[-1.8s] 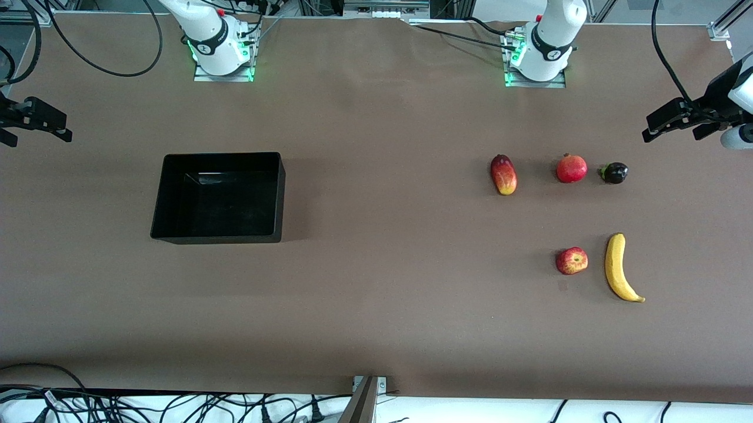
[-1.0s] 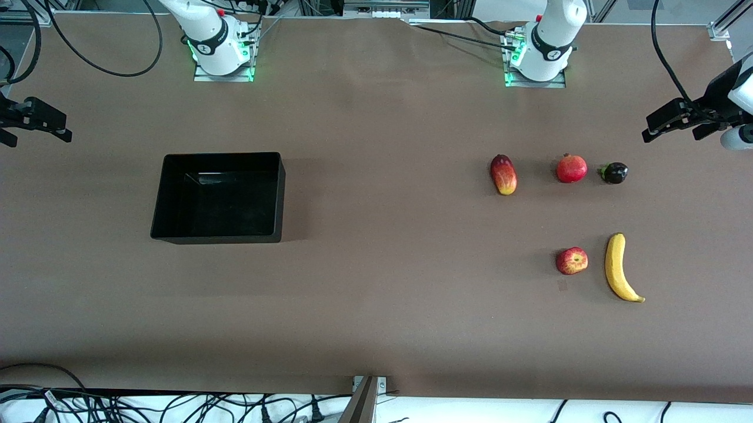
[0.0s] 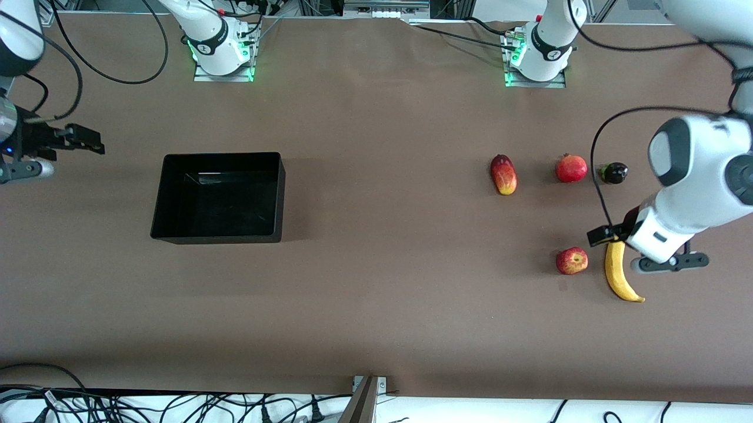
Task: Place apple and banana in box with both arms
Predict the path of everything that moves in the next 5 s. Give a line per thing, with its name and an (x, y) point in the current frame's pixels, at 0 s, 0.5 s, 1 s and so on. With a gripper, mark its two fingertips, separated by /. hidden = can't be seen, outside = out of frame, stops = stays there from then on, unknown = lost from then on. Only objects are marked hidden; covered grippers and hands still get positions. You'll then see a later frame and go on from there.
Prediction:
black box: (219, 197) (219, 197) (219, 197) (219, 197) (220, 194) (225, 197) (287, 198) (356, 198) (418, 199) (421, 201) (423, 204)
red-yellow apple: (572, 261) (572, 261) (572, 261) (574, 259) (574, 261) (572, 261) (567, 248) (561, 233) (557, 220) hidden hidden
robot's left gripper: (592, 242)/(630, 238) (571, 265)/(604, 261) (565, 266)/(597, 262) (566, 266)/(598, 262) (565, 266)/(596, 262) (561, 265)/(586, 261) (562, 265)/(582, 261) (557, 255)/(578, 251) (535, 219)/(558, 214) (456, 193)/(479, 187) (423, 197)/(444, 190)
robot's right gripper: (56, 155)/(100, 149) (89, 186)/(129, 181) (128, 202)/(162, 198) (156, 199)/(172, 197) (166, 199)/(167, 199) (161, 204)/(163, 203) (233, 193)/(235, 193) (319, 183)/(321, 183) (362, 194)/(364, 194) (363, 201)/(371, 202) (305, 206)/(337, 210)

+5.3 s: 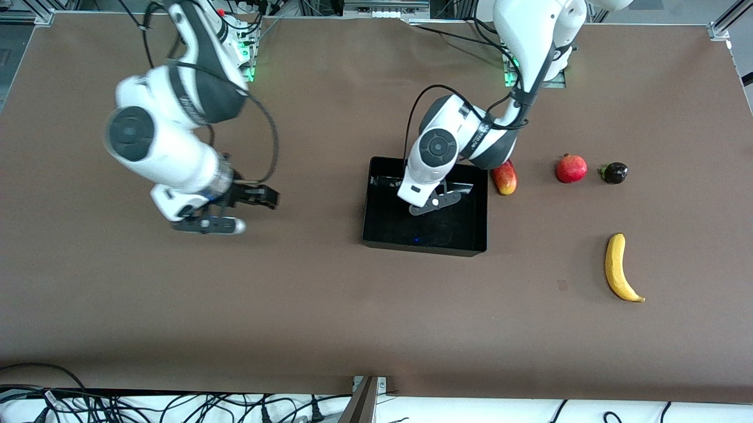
yellow banana: (619, 269) (619, 269) (619, 269) (619, 269) (619, 269) (619, 269) (619, 269) (619, 269) (622, 267) (581, 233) (488, 209)
robot's left gripper: (406, 188)/(426, 182) (400, 188)/(419, 182) (398, 188)/(424, 179) (431, 192)/(463, 180) (538, 209)/(573, 202) (611, 234)/(647, 232) (610, 262)/(644, 263) (604, 270)/(636, 272) (609, 268)/(621, 269) (569, 239)/(582, 237) (471, 210)/(483, 207)
robot's right gripper: (235, 204)/(272, 206) (140, 191)/(182, 188) (73, 173)/(119, 169) (62, 171)/(108, 166) (48, 155)/(95, 150) (43, 146)/(90, 142) (45, 149)/(92, 145) (45, 154)/(92, 150) (37, 157)/(84, 154) stops

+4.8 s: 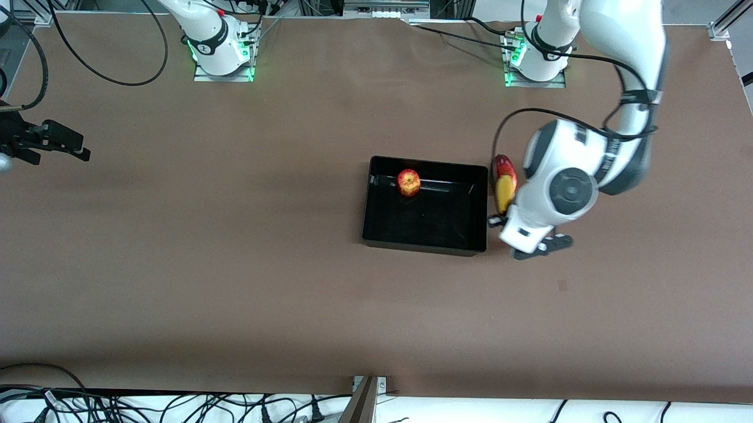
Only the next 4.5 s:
yellow banana: (509, 214) (450, 201) (437, 207) (438, 209) stops
robot's left gripper: (501, 222)/(513, 218) (444, 208)/(455, 203) (431, 212)/(442, 207) (425, 214)/(436, 209) (426, 218)/(436, 214) (420, 221)/(444, 210) (422, 207)/(451, 194) (480, 186)/(514, 172) (590, 134)/(633, 126) (644, 112)/(692, 110)
robot's right gripper: (40, 160)/(86, 156) (41, 160)/(86, 157) (41, 160)/(86, 156) (36, 158)/(81, 156) (35, 158)/(80, 156) (34, 160)/(80, 157) (19, 157)/(65, 156) (16, 147)/(60, 148) (15, 145)/(61, 145) (22, 146)/(68, 145)

